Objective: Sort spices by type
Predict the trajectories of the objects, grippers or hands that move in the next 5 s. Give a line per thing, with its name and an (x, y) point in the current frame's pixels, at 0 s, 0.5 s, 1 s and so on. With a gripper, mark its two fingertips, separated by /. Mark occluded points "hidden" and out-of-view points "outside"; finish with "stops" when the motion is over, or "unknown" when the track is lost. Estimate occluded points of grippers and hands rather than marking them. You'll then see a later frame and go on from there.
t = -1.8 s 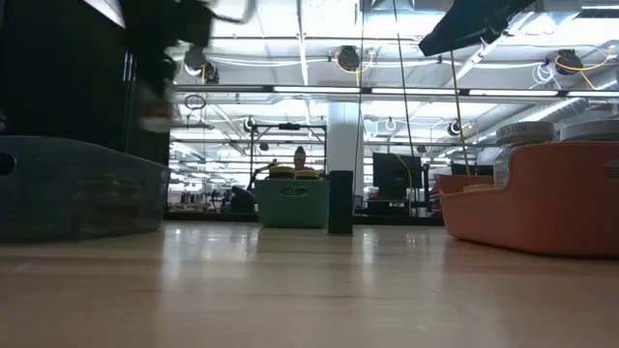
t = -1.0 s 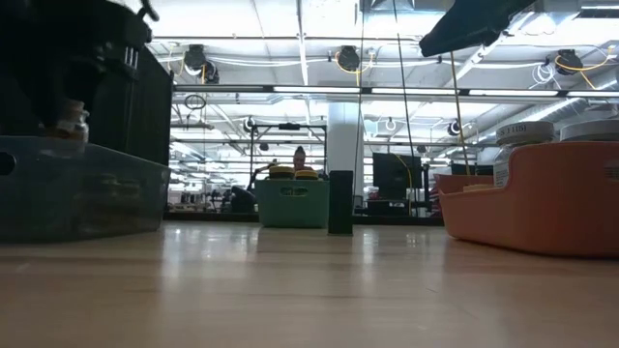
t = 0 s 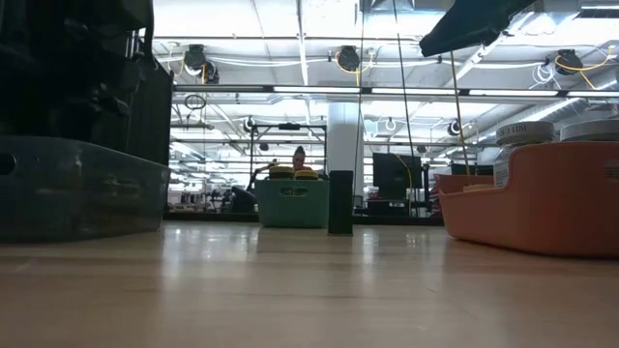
small glass spice jar with cork: (54, 189) (53, 196) (52, 199) stops
robot's left gripper: (84, 174)/(57, 173) (91, 173)/(65, 172) (97, 172)/(74, 173) (100, 172)/(70, 173) (100, 152)/(74, 141) (6, 45)/outside outside outside outside outside outside
robot's right gripper: (421, 48)/(423, 53) (421, 48)/(423, 53) (421, 48)/(423, 53) (421, 48)/(423, 53) (421, 48)/(423, 53) (421, 48)/(423, 53) (417, 40)/(420, 48) (413, 31)/(416, 41) stops

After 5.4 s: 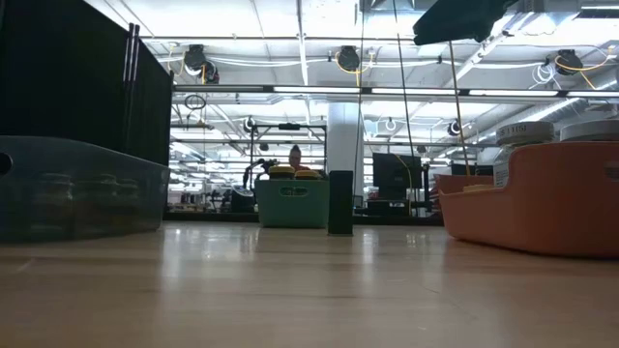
spice bottle with yellow lid: hidden hidden hidden hidden (302, 101) (303, 128) (305, 154) (306, 172) (310, 175) stops
robot's left gripper: outside outside (32, 2)/outside (259, 73)/(256, 64) (297, 99)/(295, 97) (301, 126)/(297, 125) (306, 148)/(302, 149) (306, 171)/(301, 173) (313, 170)/(309, 172) stops
robot's right gripper: (413, 32)/(416, 41) (414, 31)/(415, 41) (412, 27)/(414, 38) (424, 37)/(425, 46) (431, 39)/(433, 47) stops

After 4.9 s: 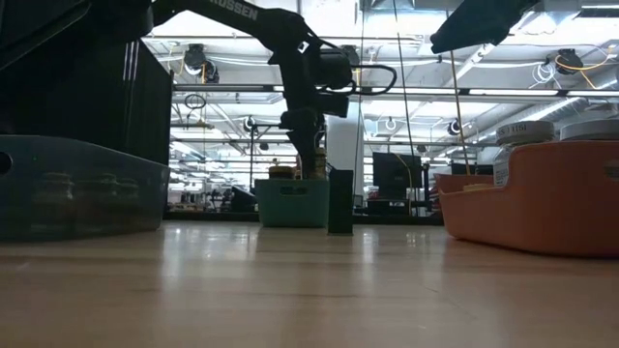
spice bottle with yellow lid: (312, 178) (312, 178) (312, 178) (312, 181) (310, 190) (309, 195) stops
robot's left gripper: (314, 171)/(310, 172) (315, 170)/(311, 172) (314, 170)/(311, 172) (313, 171)/(310, 172) (314, 170)/(310, 172) (314, 162)/(311, 167) (320, 124)/(318, 122) (315, 34)/(304, 17) (244, 25)/(236, 4) (212, 7)/outside (193, 19)/(185, 11)
robot's right gripper: (431, 43)/(433, 51) (431, 43)/(433, 51) (432, 43)/(433, 51) (432, 43)/(433, 51) (432, 43)/(433, 51) (432, 43)/(433, 51) (432, 43)/(433, 51) (429, 39)/(430, 47) (419, 39)/(422, 52) (367, 20)/(380, 41) (351, 90)/(374, 100)

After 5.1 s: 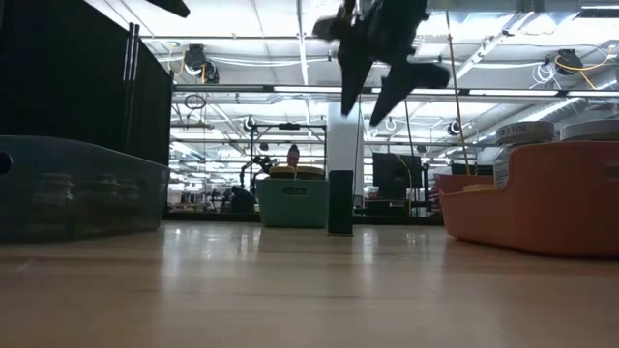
black rectangular spice tin: (340, 202) (340, 202) (340, 202) (349, 193) (388, 148) (484, 104) (523, 133) hidden hidden hidden hidden
robot's left gripper: (191, 21)/(184, 16) (186, 33)/(178, 35) (186, 33)/(179, 38) (186, 33)/(180, 36) stops
robot's right gripper: (347, 114)/(371, 123) (325, 152)/(352, 162) (324, 178)/(356, 185) (335, 190)/(348, 192) (377, 132)/(388, 135) (473, 87)/(483, 87) (519, 127)/(529, 125) (506, 160)/(516, 160) (508, 177)/(518, 176) (508, 181)/(518, 181) (506, 181)/(520, 181)

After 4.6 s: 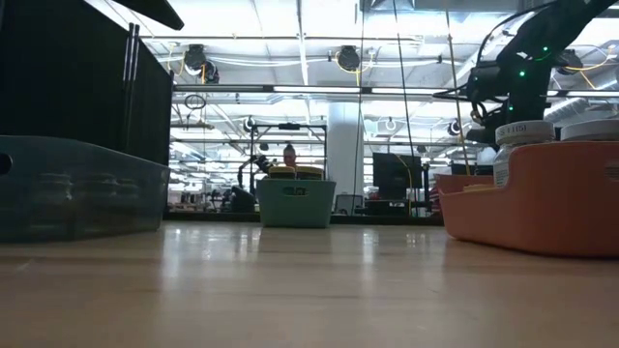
robot's left gripper: (185, 34)/(183, 35) (185, 34)/(183, 35) (185, 34)/(183, 35) (185, 35)/(184, 34) (189, 30)/(190, 26) outside outside (167, 29)/(152, 10) (163, 65)/(152, 53) (171, 96)/(161, 89) (171, 108)/(162, 94)
robot's right gripper: (507, 181)/(518, 181) (506, 181)/(520, 181) (503, 181)/(523, 181) (489, 149)/(505, 150) (430, 83)/(438, 93) outside outside outside/(424, 8) (469, 10)/(461, 21) outside outside

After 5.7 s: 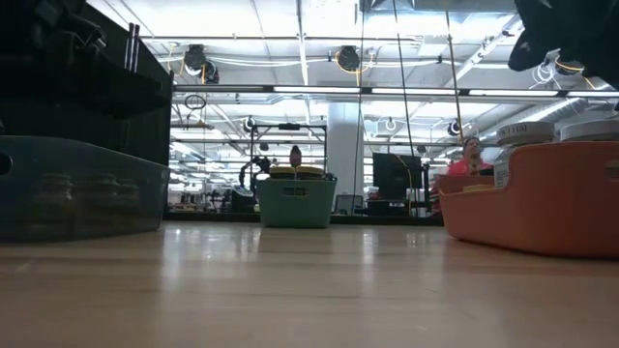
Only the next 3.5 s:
robot's right gripper: outside (520, 2)/(514, 6) stops

